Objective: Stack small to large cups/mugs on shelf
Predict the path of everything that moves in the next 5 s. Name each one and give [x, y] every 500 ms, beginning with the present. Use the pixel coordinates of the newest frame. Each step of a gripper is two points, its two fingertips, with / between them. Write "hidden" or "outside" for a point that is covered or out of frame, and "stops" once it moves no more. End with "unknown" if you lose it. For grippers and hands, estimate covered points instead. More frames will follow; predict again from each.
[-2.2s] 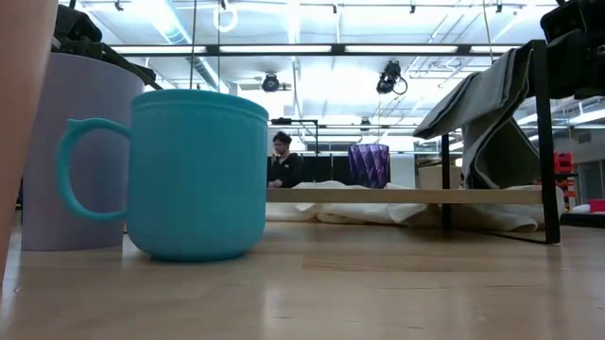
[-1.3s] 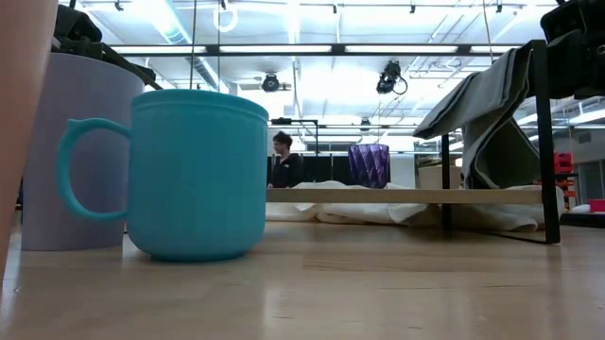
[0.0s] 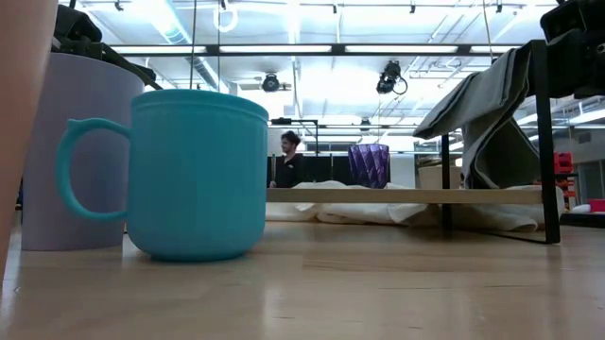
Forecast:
robot's right gripper: [495, 61]/[489, 64] [495, 61]/[489, 64] [496, 35]/[490, 39] outside outside outside outside outside outside stops

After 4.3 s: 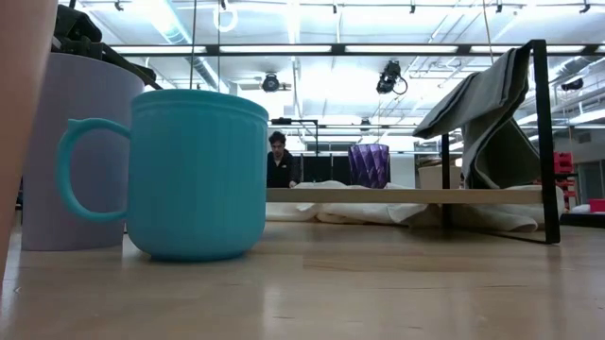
robot's left gripper: [154, 78]/[153, 76] [154, 78]/[152, 76] outside outside outside outside outside stops
robot's right gripper: outside outside outside outside [373, 61]/[374, 61] [369, 105]/[375, 110] [367, 135]/[376, 140] [371, 138]/[383, 139] [374, 151]/[387, 154] [368, 160]/[381, 163] [371, 161]/[372, 161]

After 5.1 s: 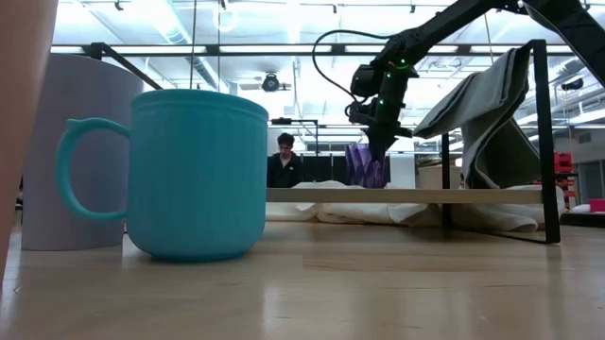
purple faceted tumbler: [366, 180] [328, 104] [272, 10] [225, 28] [226, 55] [238, 77] [250, 99] [261, 110] [270, 114] [285, 113] [305, 108]
robot's right gripper: [369, 158]/[370, 158] [346, 80]/[347, 81] outside [256, 20]/[257, 21] [256, 47]/[257, 48] [263, 71]/[263, 72] [272, 87]/[272, 88] [265, 84]/[265, 84] [275, 89]/[276, 90] [297, 98]/[297, 98] [308, 97]/[308, 98]

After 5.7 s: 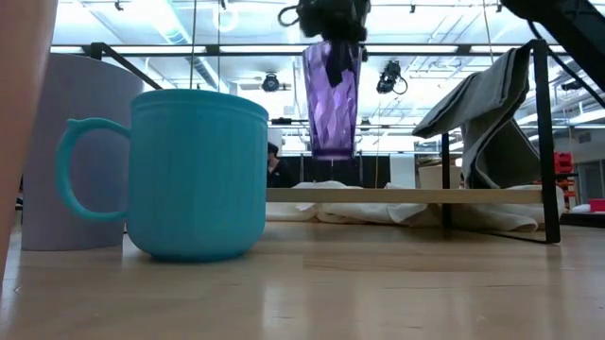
purple faceted tumbler: [332, 100] [350, 108] [368, 115] [382, 121] [390, 126] stops
robot's right gripper: [334, 80]/[335, 80] [359, 88]/[359, 88] [386, 93]/[387, 94] [384, 104]/[384, 104] [389, 105]/[389, 106] [389, 112]/[389, 112] [388, 113]/[391, 114] [388, 110]/[393, 114] [380, 76]/[386, 82] [394, 81]/[399, 84] [415, 114]/[421, 114]

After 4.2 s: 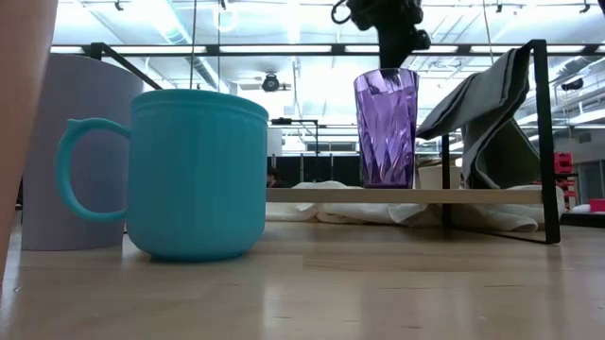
robot's right gripper: [384, 67]/[390, 73] [401, 95]/[407, 96] [415, 125]/[421, 125] [409, 139]/[416, 141] [413, 140]/[424, 142] [378, 109]/[388, 113] outside outside/[412, 6] outside outside outside

